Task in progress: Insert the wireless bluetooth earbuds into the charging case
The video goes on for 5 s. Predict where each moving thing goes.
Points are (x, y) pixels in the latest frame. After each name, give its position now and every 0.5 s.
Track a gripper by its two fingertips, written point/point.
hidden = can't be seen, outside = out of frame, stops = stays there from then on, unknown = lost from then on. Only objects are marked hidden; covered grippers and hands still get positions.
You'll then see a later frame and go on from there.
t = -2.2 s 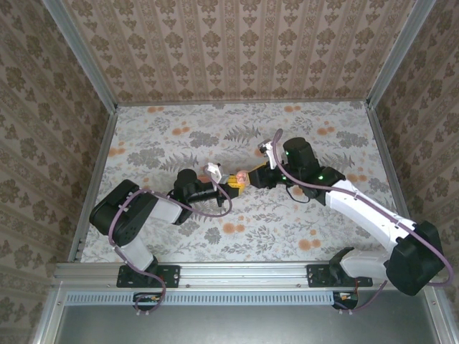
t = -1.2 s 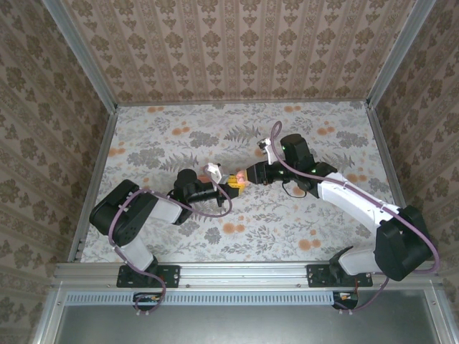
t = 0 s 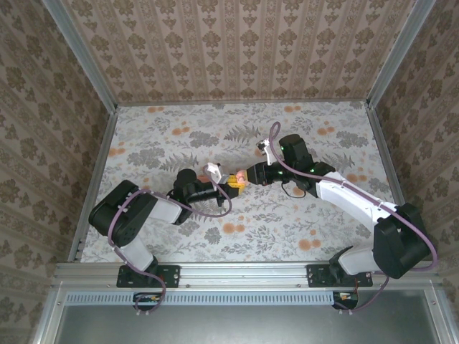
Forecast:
robot's right gripper: (245, 174)/(249, 173) (245, 177)/(248, 176) (247, 177)/(252, 175) (246, 178)/(252, 177) (244, 177)/(248, 176) (243, 177)/(247, 176) (244, 178)/(247, 178) (242, 178)/(247, 178) (246, 173)/(255, 173) (257, 171)/(265, 165) (258, 185)/(260, 172)

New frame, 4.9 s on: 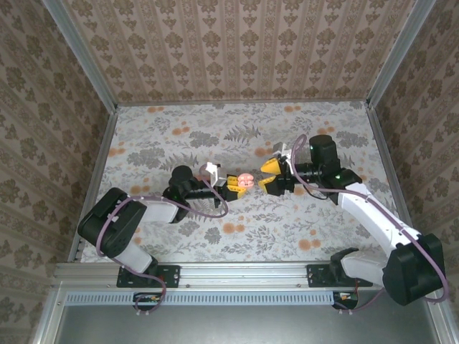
robot's left gripper: (245, 186)/(246, 189) (245, 186)/(246, 190) (246, 186)/(246, 190) (247, 188)/(247, 192) (245, 186)/(246, 189) (244, 183)/(244, 187) (244, 184)/(245, 187) (245, 186)/(246, 189) (245, 186)/(246, 190) (245, 184)/(246, 192) (240, 172)/(246, 197)
robot's right gripper: (258, 183)/(261, 170) (253, 192)/(253, 179) (247, 194)/(245, 183) (253, 192)/(251, 182) (258, 195)/(258, 182) (252, 192)/(252, 180) (255, 190)/(255, 178) (254, 192)/(254, 180) (248, 188)/(248, 183) (249, 189)/(249, 185) (255, 191)/(255, 188)

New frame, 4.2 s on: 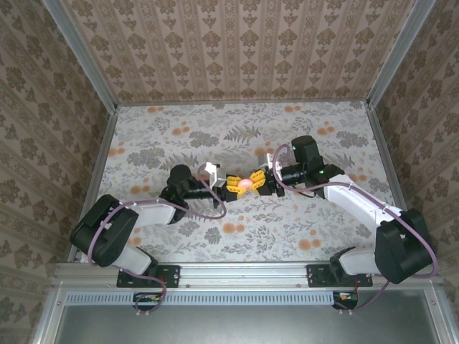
round pink charging case: (245, 184) (248, 186) (250, 188) (251, 188) (241, 181) (236, 179) (233, 180) stops
robot's left gripper: (245, 186)/(246, 190) (244, 177)/(246, 195) (232, 169)/(242, 192) (204, 163)/(224, 178) (180, 166)/(204, 173) (171, 167)/(195, 172) (169, 169)/(194, 173) (166, 168)/(191, 171) (137, 161)/(165, 160) (133, 167)/(159, 166) (138, 168)/(163, 167)
robot's right gripper: (249, 187)/(248, 184) (251, 189)/(251, 185) (256, 193)/(256, 190) (254, 189)/(256, 187) (242, 182)/(244, 181) (232, 180)/(234, 180) (231, 180)/(234, 180) (232, 179)/(240, 180) (254, 159)/(275, 157) (291, 163)/(316, 160) (300, 163)/(326, 159)

